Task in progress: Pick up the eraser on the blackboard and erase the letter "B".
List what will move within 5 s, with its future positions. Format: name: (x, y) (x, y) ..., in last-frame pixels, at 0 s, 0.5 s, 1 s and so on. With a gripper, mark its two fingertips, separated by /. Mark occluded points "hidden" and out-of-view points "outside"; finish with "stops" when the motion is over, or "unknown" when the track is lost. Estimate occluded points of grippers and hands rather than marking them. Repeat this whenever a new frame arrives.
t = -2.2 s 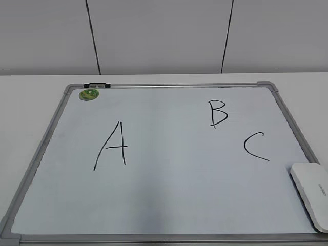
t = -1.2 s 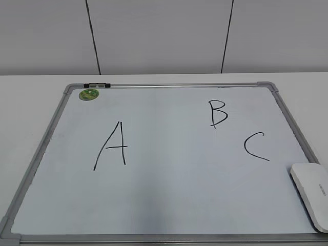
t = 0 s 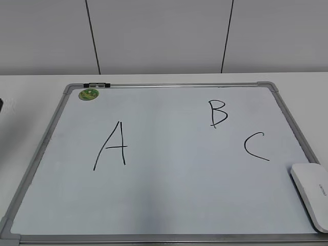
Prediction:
robot's left gripper: outside/(23, 90) (29, 112)/(52, 113) (48, 119)/(64, 119) (54, 121)/(68, 121) (52, 126)/(65, 124) (56, 131)/(67, 129) (62, 131)/(64, 130) stops

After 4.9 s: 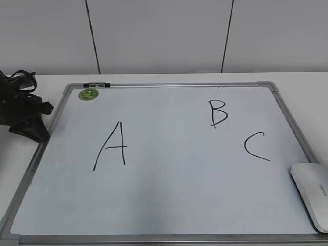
white eraser: (319, 197) (319, 197) (319, 197) (319, 197) (319, 194) (314, 163) (285, 135) (243, 114) (223, 110) (213, 114) (207, 117)
robot's right gripper: outside outside (312, 197)/outside (301, 200)/outside (303, 198)/outside (301, 170)/outside (259, 129)/(285, 127) (219, 111)/(241, 109) (208, 113)/(228, 112) (201, 116)/(221, 113) (193, 119)/(213, 115)

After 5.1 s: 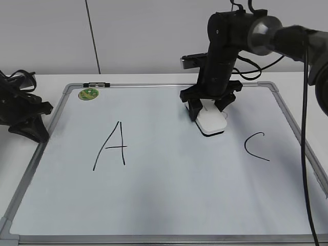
white eraser: (206, 117) (213, 115) (231, 110) (230, 110) (224, 112) (218, 113) (237, 109) (267, 103) (288, 103) (289, 117) (291, 131)
robot's right gripper: (194, 119)/(213, 114) (200, 117)/(220, 113) (222, 112)/(242, 108) (230, 110)/(251, 108) (226, 110)/(246, 109) (211, 113)/(231, 111) (190, 91)/(210, 88) (222, 62)/(244, 57) (287, 110)/(315, 108) (288, 125)/(314, 126) (276, 130)/(299, 130)

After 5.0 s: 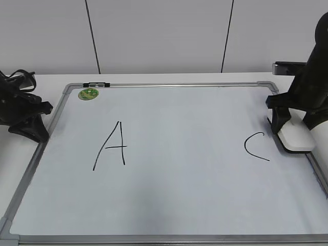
robot's left gripper: (63, 131)/(64, 131) (63, 131)/(64, 131) (63, 131)/(64, 131) (62, 131)/(64, 131) (58, 129)/(66, 128) (41, 79)/(59, 76) (1, 38)/(24, 34) outside outside outside outside
robot's right gripper: (276, 131)/(299, 131) (275, 134)/(299, 134) (275, 134)/(298, 134) (273, 134)/(299, 134) (275, 120)/(302, 120) (287, 83)/(315, 82) outside outside outside outside outside

